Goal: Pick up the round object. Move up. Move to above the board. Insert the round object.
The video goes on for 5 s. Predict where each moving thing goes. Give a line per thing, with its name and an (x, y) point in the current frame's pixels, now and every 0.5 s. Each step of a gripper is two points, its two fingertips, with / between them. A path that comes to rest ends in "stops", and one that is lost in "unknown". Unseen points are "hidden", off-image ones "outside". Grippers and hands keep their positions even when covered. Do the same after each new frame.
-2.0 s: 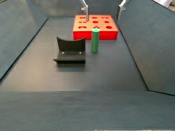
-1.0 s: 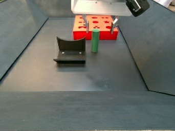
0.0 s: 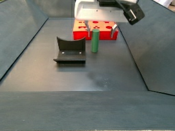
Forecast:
green cylinder: (95, 40) (102, 40) (102, 40) (103, 40) (103, 35) (103, 25) (102, 11) (101, 0) hidden hidden hidden
gripper: (90, 36)/(110, 37) (98, 40)/(107, 40) (98, 39)/(106, 39) (98, 40)/(107, 40) (99, 35)/(107, 35) (98, 24)/(107, 25) (97, 9)/(107, 10) outside outside outside outside

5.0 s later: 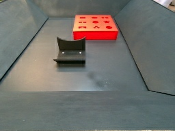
green cylinder: hidden hidden hidden (96, 2) (97, 7) (97, 9) (97, 11) (97, 12) (97, 12) stops
gripper: outside outside outside (92, 0)/(100, 0) (94, 6)/(100, 6) (94, 8)/(101, 8) (94, 10)/(101, 11) (93, 11)/(100, 11) (93, 11)/(100, 12) stops

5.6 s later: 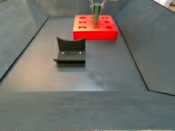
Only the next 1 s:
green cylinder: (96, 13) (97, 16) (98, 19)
gripper: (93, 13)/(100, 13) (94, 14)/(100, 15) (94, 18)/(101, 18)

